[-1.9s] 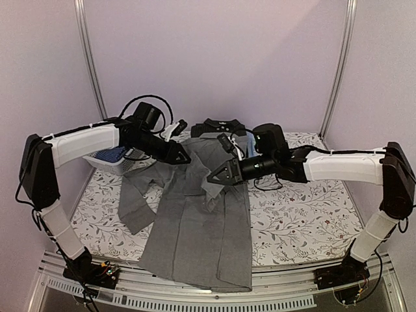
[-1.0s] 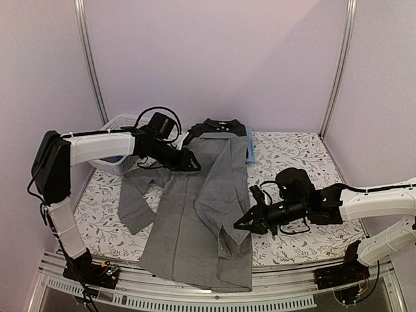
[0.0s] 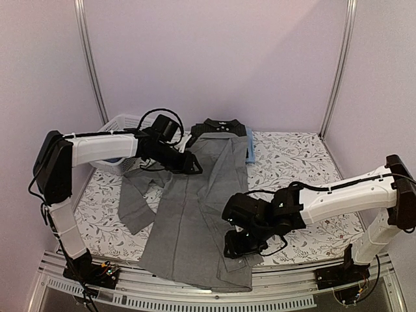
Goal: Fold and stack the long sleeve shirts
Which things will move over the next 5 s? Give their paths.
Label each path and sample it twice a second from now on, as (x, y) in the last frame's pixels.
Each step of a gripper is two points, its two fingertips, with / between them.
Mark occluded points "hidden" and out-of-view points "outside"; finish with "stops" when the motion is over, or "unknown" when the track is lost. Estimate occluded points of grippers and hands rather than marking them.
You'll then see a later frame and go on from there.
robot's left gripper: (194, 172)/(202, 172) (193, 175)/(200, 175) (193, 175)/(200, 175) (193, 175)/(200, 175) (193, 175)/(200, 175) (193, 175)/(200, 175) (193, 175)/(200, 175) (193, 175)/(200, 175) (195, 173)/(202, 174) (211, 188)/(217, 189) (214, 189)/(220, 189)
robot's right gripper: (225, 255)/(237, 252) (221, 269)/(232, 265) (226, 270)/(232, 267) (224, 265)/(224, 265) (226, 271)/(233, 267) (229, 270)/(232, 269) (223, 268)/(223, 268) (215, 271)/(226, 265) (247, 171)/(258, 174) (251, 160)/(259, 166) (247, 160)/(254, 166)

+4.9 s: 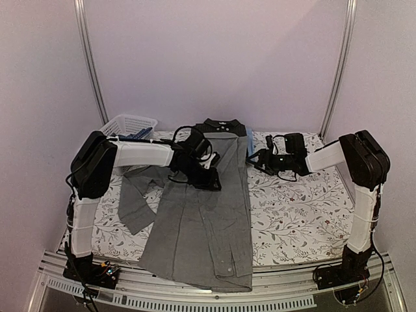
grey long sleeve shirt: (196, 212) (196, 212) (196, 212) (196, 212) (196, 212) (196, 212) (193, 219) (192, 228) (192, 229) (192, 229) (205, 229)
robot's left gripper: (214, 189)/(220, 189) (214, 188)/(221, 189) (212, 188)/(219, 188) (207, 188)/(214, 188) (211, 190)/(219, 190) (224, 224)/(231, 226) (217, 238)/(224, 242) (213, 256)/(219, 260) (209, 255)/(215, 259) (236, 222)/(242, 225) (229, 230)/(236, 233)
robot's right gripper: (247, 160)/(254, 166) (237, 165)/(243, 168) (224, 154)/(229, 155) (229, 152)/(235, 154) (235, 160)/(240, 162) (236, 170)/(241, 173) (234, 190)/(240, 192) (244, 197)/(251, 200) (230, 172)/(236, 175) (234, 184)/(240, 188) (266, 195)/(273, 200)

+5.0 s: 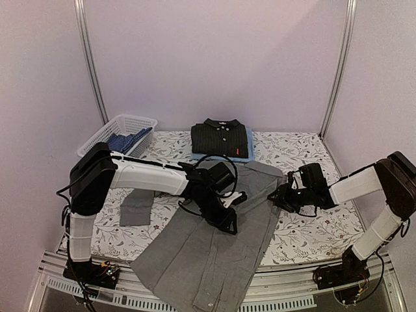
grey long sleeve shirt: (206, 229) (212, 229) (218, 228) (225, 227) (226, 227) (226, 227) (226, 227) (228, 227) (230, 228) (232, 228) (234, 229)
robot's left gripper: (229, 230)/(236, 233) (227, 229)/(234, 232) (219, 225)/(225, 228) (192, 198)/(199, 199) (148, 194)/(158, 193) (145, 207)/(157, 206) (148, 207)/(150, 207) (156, 182)/(156, 182) (178, 180)/(178, 180) (190, 172)/(190, 172) (214, 169)/(214, 169)
robot's right gripper: (269, 197)/(275, 202) (273, 182)/(281, 189) (288, 189)/(295, 196) (302, 185)/(308, 194) (289, 169)/(299, 177) (272, 160)/(284, 165) (269, 156)/(282, 161) (265, 154)/(278, 158) (255, 156)/(268, 158) (251, 156)/(264, 158) (257, 160)/(270, 161)

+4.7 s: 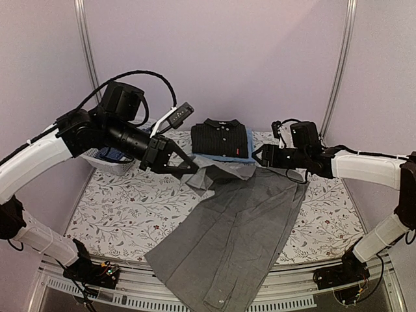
grey long sleeve shirt: (233, 228) (234, 229) (234, 228) (234, 228) (234, 229) (235, 230) (245, 229) (250, 227) (251, 224) (252, 220) (254, 216)
robot's left gripper: (197, 170)/(197, 170) (214, 169)/(214, 169) (218, 154)/(218, 154) (219, 152)/(219, 152) (209, 161)/(217, 156) (172, 199)/(183, 197) (170, 208)/(182, 207) (164, 210)/(173, 210) (163, 219)/(171, 219) (166, 222)/(171, 223) (166, 227)/(167, 227)
robot's right gripper: (252, 155)/(265, 157) (256, 159)/(268, 160) (220, 177)/(233, 172) (212, 168)/(223, 166) (237, 167)/(237, 167) (266, 187)/(266, 187) (288, 185)/(288, 185) (289, 183)/(289, 183) (284, 152)/(284, 152) (283, 122)/(283, 122) (286, 101)/(286, 101)

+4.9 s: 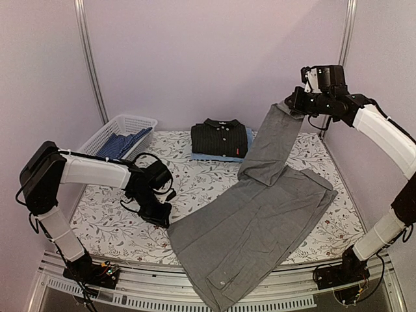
grey long sleeve shirt: (254, 216) (254, 215) (256, 214) (264, 217) (265, 223) (264, 225) (264, 225) (264, 225) (264, 227) (263, 230) (263, 232)
robot's left gripper: (165, 226)/(168, 227) (168, 222)/(168, 222) (181, 226)/(181, 226) (192, 255)/(192, 255) (193, 257)/(196, 260) (197, 253)/(205, 261) (196, 254)/(204, 263) (197, 256)/(197, 256) (201, 254)/(201, 254) (204, 263)/(204, 263) (201, 267)/(206, 276)
robot's right gripper: (286, 101)/(286, 101) (287, 95)/(287, 95) (297, 90)/(297, 90) (327, 89)/(327, 89) (328, 106)/(328, 106) (319, 124)/(319, 124) (318, 124)/(318, 124) (317, 123)/(317, 123) (323, 110)/(323, 110) (330, 109)/(330, 109) (320, 138)/(320, 138)

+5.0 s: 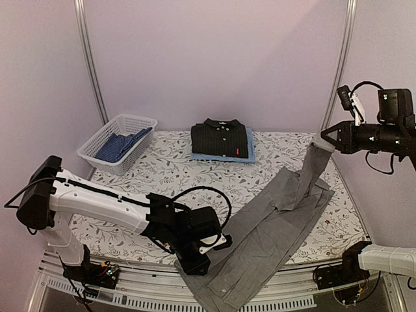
grey long sleeve shirt: (263, 232) (258, 238) (258, 238) (255, 224) (253, 219) stops
robot's left gripper: (201, 268)/(205, 275) (208, 241)/(215, 248) (206, 242)/(214, 246) (210, 217)/(217, 220) (199, 210)/(207, 212) (205, 184)/(213, 187) (200, 197)/(208, 199) (194, 205)/(204, 206) (194, 210)/(204, 211) (195, 224)/(203, 226) (202, 227)/(205, 227)
robot's right gripper: (321, 134)/(322, 134) (293, 176)/(294, 176) (284, 193)/(284, 193) (288, 185)/(288, 185) (281, 170)/(281, 170) (237, 176)/(237, 176) (220, 197)/(220, 197) (212, 215)/(219, 212) (231, 201)/(242, 199) (258, 191)/(270, 191) (260, 189)/(272, 189)

